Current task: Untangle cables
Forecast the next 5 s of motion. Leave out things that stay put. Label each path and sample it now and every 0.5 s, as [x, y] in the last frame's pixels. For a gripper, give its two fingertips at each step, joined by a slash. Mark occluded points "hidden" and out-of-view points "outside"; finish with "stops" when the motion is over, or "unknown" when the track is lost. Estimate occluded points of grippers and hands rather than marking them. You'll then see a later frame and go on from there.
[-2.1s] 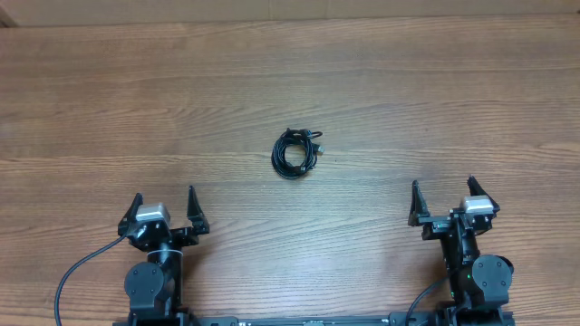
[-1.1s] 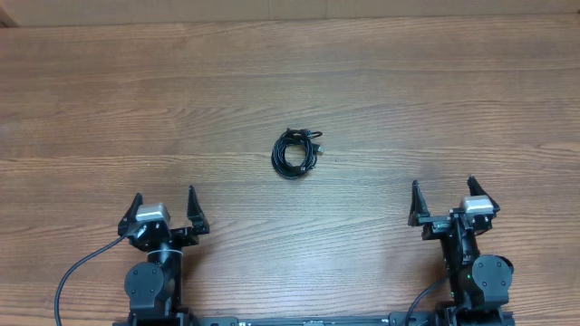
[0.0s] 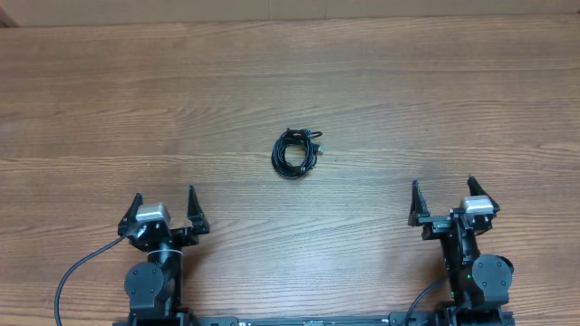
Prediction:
robot's left gripper: [142, 196]/[191, 188] [192, 190]/[221, 191] [191, 180]/[225, 200] [155, 178]/[205, 189] [148, 164]/[201, 158] [194, 165]/[236, 149] [210, 179]/[264, 170] [216, 175]/[267, 162] [228, 161]/[279, 149] [223, 175]/[274, 164] [225, 176]/[277, 164]
robot's right gripper: [419, 186]/[470, 180] [419, 186]/[470, 180] [419, 186]/[470, 180] [419, 186]/[470, 180] [419, 186]/[470, 180] [419, 186]/[470, 180] [419, 186]/[470, 180] [419, 186]/[470, 180] [419, 186]/[470, 180] [419, 186]/[470, 180] [394, 198]/[437, 178]

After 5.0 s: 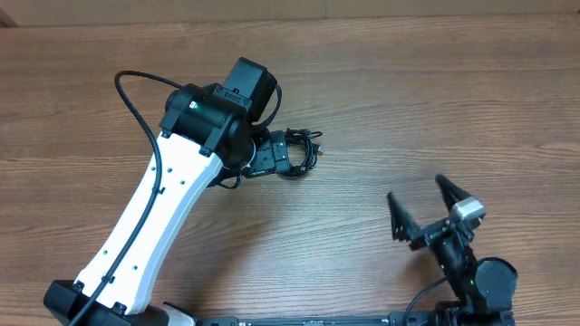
robot's left gripper: [225, 176]/[277, 164] [229, 170]/[280, 159] [229, 171]/[279, 159] [230, 170]/[281, 158] [230, 164]/[281, 152] [210, 152]/[257, 135] [233, 154]/[272, 145] [253, 150]/[273, 147] [263, 143]/[277, 141] [269, 140]/[285, 137] [266, 146]/[283, 143]
robot's right gripper: [394, 198]/[437, 178] [405, 225]/[450, 183] [392, 199]/[423, 155] [354, 155]/[377, 147] [334, 137]/[375, 146] [316, 145]/[354, 154] stops

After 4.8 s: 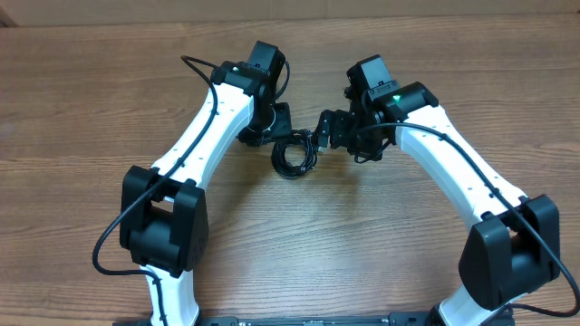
black coiled cable bundle: [295, 153] [295, 153] [295, 153] [295, 153] [295, 153] [295, 153] [295, 153] [295, 153] [294, 155] [288, 152] [282, 147]
robot's left gripper: [267, 141]/[284, 138] [267, 145]/[284, 142] [267, 146]/[284, 143] [272, 156]/[286, 154] [273, 156]/[284, 154] [274, 156]/[284, 154] [275, 154]/[284, 153] [277, 155]/[282, 154] [277, 158]/[277, 158] [277, 134]/[278, 134] [281, 127]/[281, 127]

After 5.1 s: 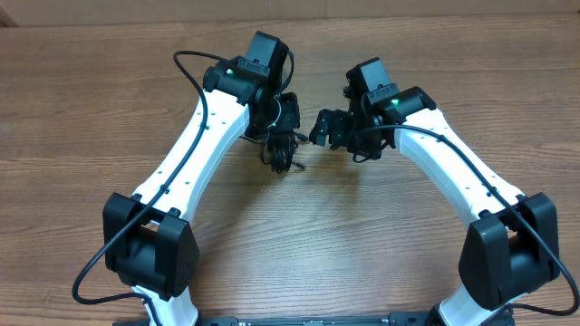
robot's left gripper: [287, 128]/[287, 128] [279, 136]/[288, 134] [268, 142]/[278, 141] [263, 140]/[272, 138] [246, 141]/[269, 133] [246, 143]/[271, 135] [248, 144]/[273, 136] [243, 144]/[273, 136] [241, 145]/[272, 135] [240, 145]/[272, 135] [244, 149]/[269, 143]
robot's right gripper: [314, 141]/[350, 148] [314, 140]/[350, 147] [313, 140]/[350, 148] [299, 141]/[334, 145] [290, 148]/[309, 149] [288, 155]/[304, 155] [288, 162]/[311, 162] [283, 158]/[302, 157] [282, 154]/[297, 153] [280, 157]/[290, 156] [283, 159]/[283, 159]

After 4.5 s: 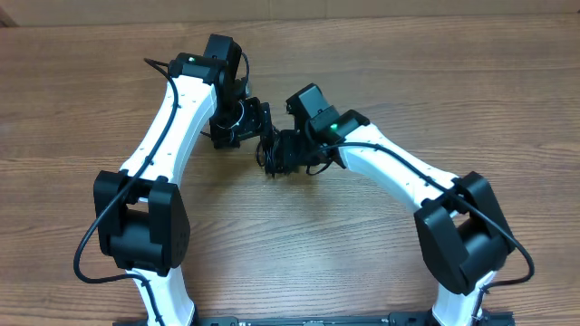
black coiled cable bundle: [275, 152] [278, 154] [281, 155] [283, 156] [282, 156] [283, 153] [285, 147] [285, 142] [287, 142] stops
robot's left gripper: [240, 145]/[272, 135] [244, 149]/[269, 143] [247, 151]/[273, 148] [251, 150]/[277, 148] [254, 147]/[273, 145] [247, 147]/[266, 144] [246, 145]/[266, 141] [247, 146]/[266, 142] [253, 134]/[273, 127] [269, 129]/[286, 127] [262, 131]/[284, 125]
robot's right gripper: [280, 157]/[290, 156] [283, 159]/[283, 159] [283, 159]/[283, 159] [282, 155]/[282, 155] [280, 147]/[280, 147] [282, 143]/[282, 143] [290, 139]/[290, 139] [290, 130]/[290, 130] [301, 119]/[301, 119] [308, 113]/[308, 113] [308, 111]/[308, 111]

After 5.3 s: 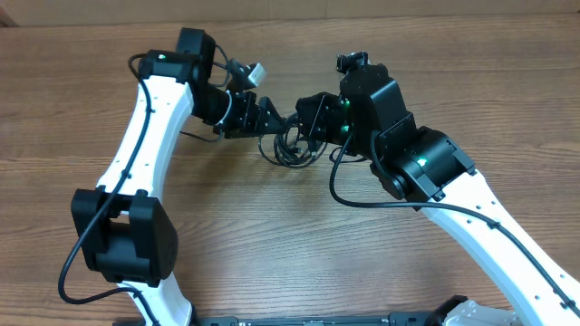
black coiled cable bundle: [293, 143] [289, 146] [285, 132] [251, 129] [247, 129] [234, 133] [226, 134] [219, 134] [217, 134] [239, 131] [261, 128]
robot's left gripper: [266, 133]/[287, 129] [273, 135]/[286, 134] [269, 133]/[270, 133] [230, 135]/[231, 135] [223, 134]/[224, 134] [219, 135]/[226, 133] [240, 136]/[243, 135] [221, 132]/[247, 125] [234, 128]/[238, 126] [258, 120]/[258, 120] [279, 95]/[279, 95]
robot's right gripper: [304, 110]/[304, 110] [300, 113]/[300, 113] [299, 115]/[299, 115] [301, 120]/[301, 120] [339, 120]/[339, 120] [372, 115]/[375, 116] [366, 115]/[377, 119] [337, 119]/[372, 130] [329, 124]/[365, 134] stops

